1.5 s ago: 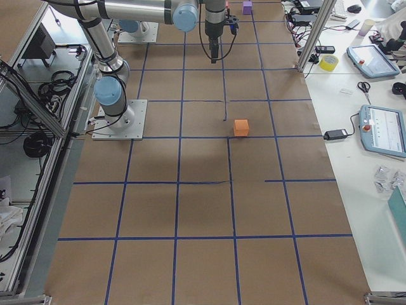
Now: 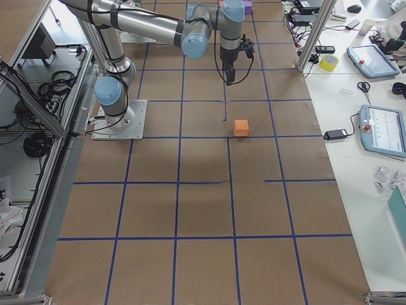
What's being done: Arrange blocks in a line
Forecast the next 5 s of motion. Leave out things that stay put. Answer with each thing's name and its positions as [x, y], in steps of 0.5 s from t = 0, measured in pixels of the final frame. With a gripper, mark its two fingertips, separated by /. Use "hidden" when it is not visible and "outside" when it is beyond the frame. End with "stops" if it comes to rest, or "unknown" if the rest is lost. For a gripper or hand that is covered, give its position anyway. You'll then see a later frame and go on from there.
orange block: [241, 128] [241, 128] [241, 128] [241, 128] [241, 128] [241, 128] [241, 128] [243, 121] [247, 101] [249, 78] [250, 57]
robot's right gripper: [224, 70]/[228, 84] [237, 93]/[243, 107] [245, 113]/[250, 126] [245, 121]/[249, 135] [246, 120]/[250, 134] [244, 118]/[247, 132] [239, 122]/[242, 136] [240, 122]/[241, 131] [247, 92]/[248, 100] [249, 64]/[251, 70] [246, 56]/[248, 62]

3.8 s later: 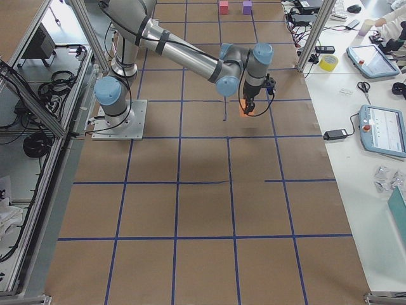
orange block: [247, 108] [248, 85] [250, 62] [248, 58] [245, 59] stops
robot's left gripper: outside outside outside outside outside outside [233, 3]/[235, 10] [246, 29]/[247, 37] [248, 46]/[251, 55] [246, 56]/[248, 65] [245, 58]/[247, 66]
robot's right gripper: [245, 104]/[246, 112] [248, 70]/[249, 77] [248, 57]/[250, 63] [242, 58]/[244, 63] [241, 53]/[243, 62] [239, 38]/[240, 48] [235, 25]/[237, 36] [239, 30]/[243, 42] [237, 36]/[240, 47] [230, 45]/[231, 57] [225, 43]/[225, 56]

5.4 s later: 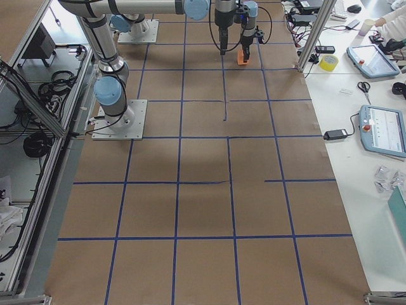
orange block: [243, 58] [241, 38] hidden hidden hidden hidden hidden hidden hidden hidden hidden
robot's left gripper: [244, 56]/[245, 62] [241, 38]/[242, 44] [237, 18]/[238, 23] [236, 5]/[237, 9] [241, 0]/[241, 5] [240, 1]/[240, 5] [239, 2]/[239, 6] [238, 4]/[238, 8] [237, 7]/[238, 10] [237, 10]/[237, 13] [238, 10]/[238, 14]

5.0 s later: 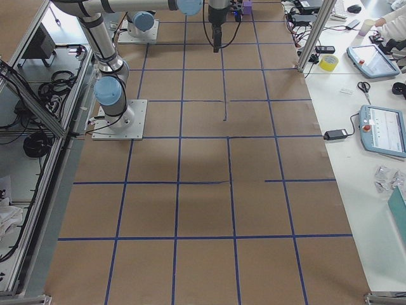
robot's left gripper: [237, 10]/[238, 14] [238, 11]/[238, 14] [238, 11]/[238, 14] [238, 12]/[238, 16] [237, 10]/[238, 16] [238, 7]/[238, 13] [238, 2]/[238, 9] outside/[238, 5] outside outside outside

